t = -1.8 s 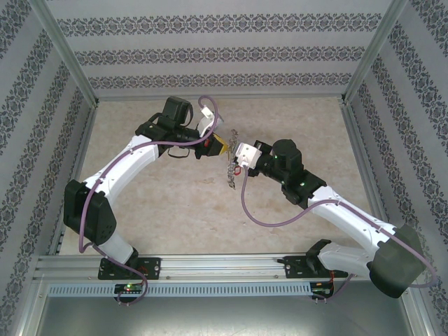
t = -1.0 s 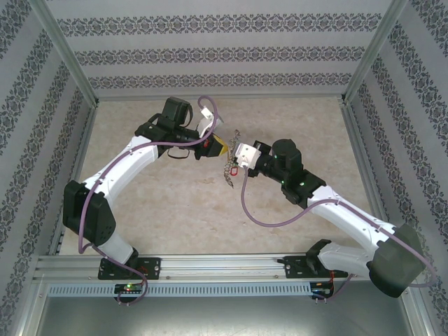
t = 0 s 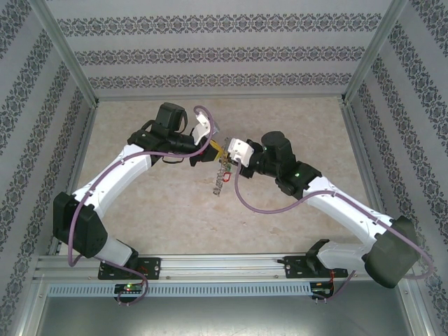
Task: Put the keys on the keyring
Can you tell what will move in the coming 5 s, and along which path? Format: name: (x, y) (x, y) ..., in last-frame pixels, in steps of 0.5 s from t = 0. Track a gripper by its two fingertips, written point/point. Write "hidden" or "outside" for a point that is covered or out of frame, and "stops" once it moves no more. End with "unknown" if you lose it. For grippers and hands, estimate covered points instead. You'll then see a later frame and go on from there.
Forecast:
large metal keyring with tagged keys: (223, 167) (224, 169) (221, 166) (226, 167) (225, 167) (227, 167) (222, 170) (220, 175) (220, 180) (220, 185) (222, 185)
robot's left gripper: (222, 153)/(223, 153) (224, 150)/(224, 150) (224, 149)/(224, 150) (225, 150)/(225, 151) (226, 151)/(226, 152) (226, 152)/(226, 153) (227, 153)/(227, 153) (227, 153)/(227, 154) (224, 163)/(224, 163) (223, 170)/(223, 171) (224, 169)/(224, 170)
robot's right gripper: (226, 155)/(226, 154) (229, 161)/(231, 156) (232, 163)/(234, 156) (237, 158)/(240, 148) (231, 157)/(231, 149) (228, 160)/(228, 152) (227, 156)/(227, 155) (227, 156)/(227, 155) (226, 153)/(226, 153) (237, 169)/(238, 164) (231, 182)/(233, 174)

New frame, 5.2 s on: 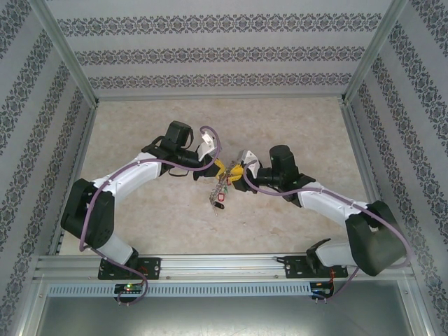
robot's right gripper: (229, 179)/(231, 173) (224, 180)/(226, 177) (224, 178)/(225, 177) (221, 175)/(221, 175) (225, 173)/(229, 169) (232, 187)/(234, 182) (225, 184)/(228, 178) (226, 179)/(229, 174) (224, 181)/(228, 174) (224, 182)/(228, 175) (230, 180)/(230, 178)

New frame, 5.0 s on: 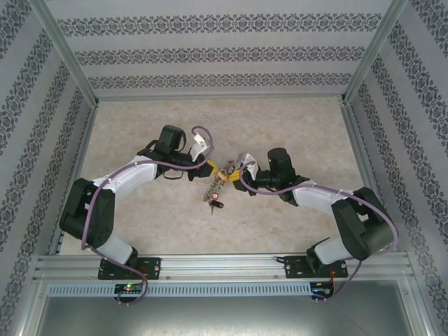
large metal keyring with tagged keys: (218, 185) (217, 185) (214, 185) (213, 185) (210, 184) stops
robot's left gripper: (217, 169)/(217, 170) (217, 170)/(217, 170) (217, 171)/(217, 171) (216, 170)/(216, 170) (213, 168)/(213, 168) (210, 168)/(210, 169) (205, 169)/(207, 177) (194, 152)/(199, 161) (201, 155)/(203, 159) (202, 167)/(204, 170) (204, 176)/(204, 177)
robot's right gripper: (230, 180)/(230, 178) (226, 172)/(226, 170) (218, 178)/(220, 173) (216, 175)/(217, 173) (215, 172)/(216, 172) (213, 169)/(213, 168) (212, 165)/(212, 165) (212, 168)/(212, 168) stops

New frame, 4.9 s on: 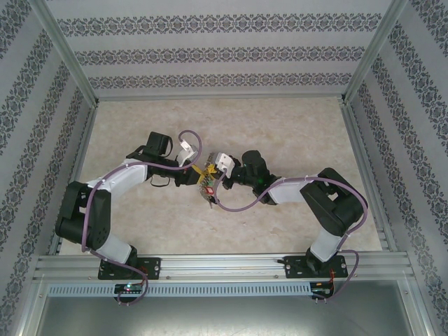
large metal keyring with tagged keys: (209, 181) (209, 181) (209, 184) (200, 187) (190, 190) (183, 192) (185, 191) (184, 191) (198, 189) (213, 187) (214, 186)
robot's left gripper: (203, 176)/(204, 178) (204, 178)/(204, 179) (206, 177)/(208, 182) (169, 161)/(179, 165) (152, 185)/(164, 180) (159, 190)/(170, 184) (166, 187)/(175, 183) (163, 192)/(172, 184) (140, 185)/(147, 173) (139, 191)/(147, 180) (134, 184)/(144, 172)
robot's right gripper: (209, 168)/(209, 168) (208, 169)/(208, 169) (207, 168)/(207, 168) (205, 172)/(206, 169) (202, 156)/(208, 153) (196, 187)/(205, 187) (199, 189)/(208, 190) (199, 186)/(210, 184) (204, 183)/(209, 181) (239, 171)/(241, 170) (237, 165)/(249, 162)

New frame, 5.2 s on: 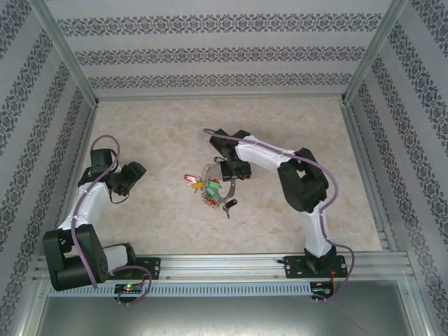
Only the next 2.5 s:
large metal keyring with tagged keys: (215, 186) (230, 181) (255, 173) stops
robot's left gripper: (134, 183)/(143, 172) (132, 183)/(142, 172) (121, 177)/(139, 162) (122, 169)/(145, 164) (133, 165)/(156, 164) (133, 157)/(156, 157)
robot's right gripper: (230, 179)/(242, 178) (235, 179)/(240, 178) (265, 160)/(276, 157) (282, 153)/(309, 149) (288, 163)/(312, 162) (294, 151)/(318, 153)

